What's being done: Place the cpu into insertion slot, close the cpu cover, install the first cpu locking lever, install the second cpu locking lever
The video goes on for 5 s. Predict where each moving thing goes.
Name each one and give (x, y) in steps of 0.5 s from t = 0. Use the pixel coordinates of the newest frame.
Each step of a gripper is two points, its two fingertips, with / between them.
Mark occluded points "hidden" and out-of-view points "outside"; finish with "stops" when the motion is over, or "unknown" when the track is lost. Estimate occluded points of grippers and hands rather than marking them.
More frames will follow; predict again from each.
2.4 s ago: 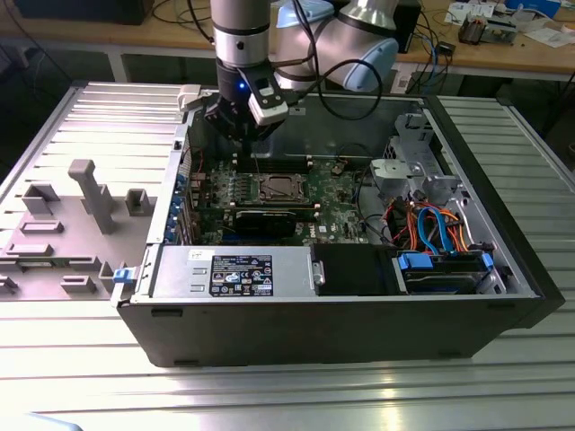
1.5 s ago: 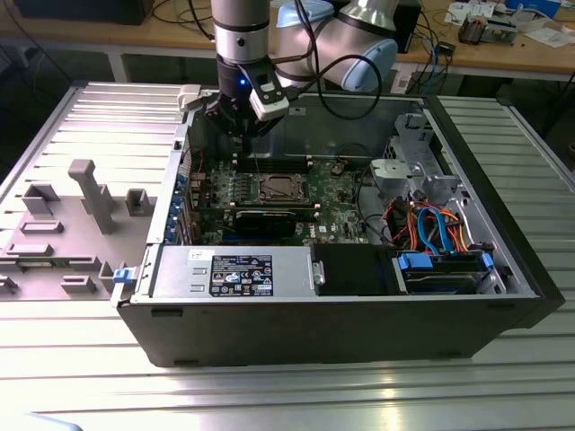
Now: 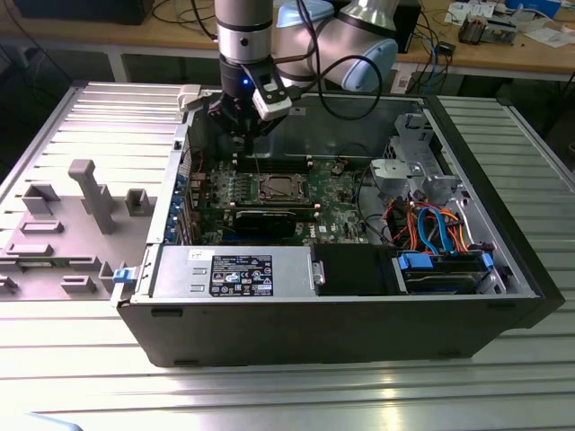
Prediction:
first metal CPU locking lever: (258, 163) (258, 163) (259, 163) (260, 163) (266, 164) (273, 165) stops
gripper: (249, 152)/(249, 152) (251, 152)/(250, 152) (253, 152)/(253, 152) (256, 152)/(255, 152) (258, 152)/(258, 152) (260, 152)/(260, 152) stops

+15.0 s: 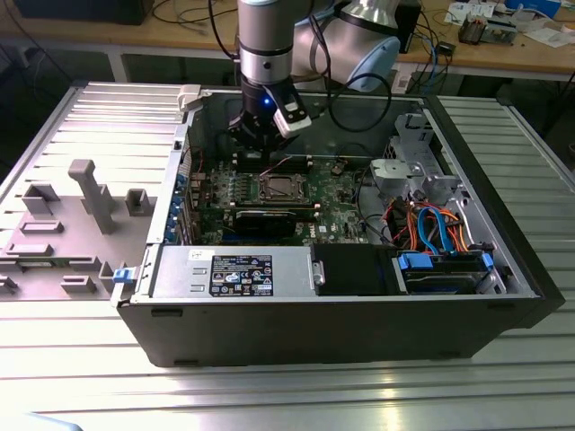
gripper: (266, 165)/(265, 165) (266, 165)/(266, 165) (266, 166)/(266, 166) (267, 167)/(267, 167) (268, 168)/(267, 168) (270, 169)/(269, 169) (273, 170)/(272, 170) (276, 171)/(276, 171) (279, 172)/(279, 172) (282, 173)/(281, 173) (284, 174)/(284, 174)

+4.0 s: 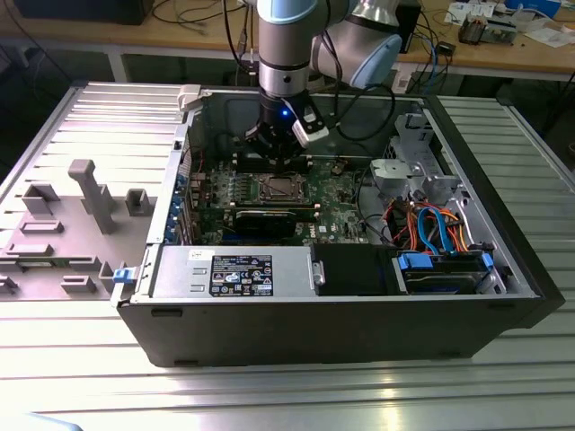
gripper: (279, 172)/(279, 172) (282, 173)/(281, 173) (284, 174)/(284, 174) (285, 173)/(285, 173) (285, 170)/(285, 170) (286, 171)/(285, 171) (286, 178)/(286, 178) (287, 181)/(286, 181) (287, 174)/(287, 174) stops

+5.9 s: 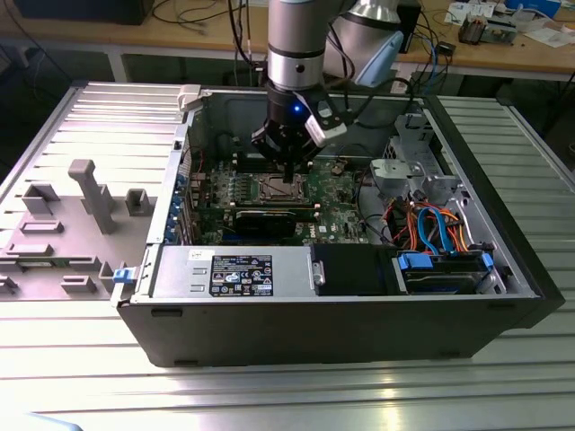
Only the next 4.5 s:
gripper: (288, 180)/(288, 180) (289, 187)/(288, 187) (287, 187)/(287, 187) (281, 189)/(281, 189) (274, 192)/(274, 192) (271, 196)/(270, 196) (265, 198)/(265, 198) (262, 199)/(262, 200) stops

